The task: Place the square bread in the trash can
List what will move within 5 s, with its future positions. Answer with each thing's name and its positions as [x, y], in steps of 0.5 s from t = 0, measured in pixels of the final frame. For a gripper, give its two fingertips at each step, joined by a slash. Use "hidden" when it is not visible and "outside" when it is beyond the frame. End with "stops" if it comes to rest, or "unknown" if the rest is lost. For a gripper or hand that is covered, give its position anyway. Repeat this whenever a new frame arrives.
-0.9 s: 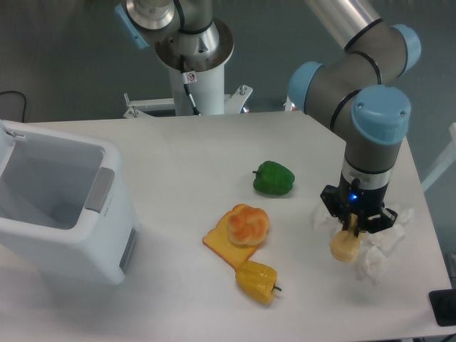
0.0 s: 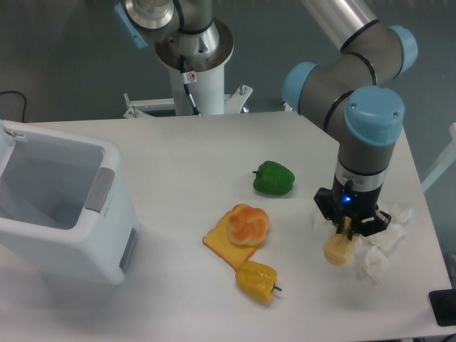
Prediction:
pale bread piece: [340, 247] [318, 247] [263, 240] [189, 217] [114, 196] [46, 176] [28, 169] hidden hidden hidden hidden
gripper: [354, 240]/[342, 233] [332, 239]/[320, 233] [275, 232]/[262, 227] [200, 210]/[186, 204] [117, 185]/[100, 176] [68, 172]/[45, 160] [70, 178]/[26, 150] [78, 192]/[33, 165] [80, 192]/[33, 164] [173, 203]/[122, 183] [271, 233]/[228, 210]

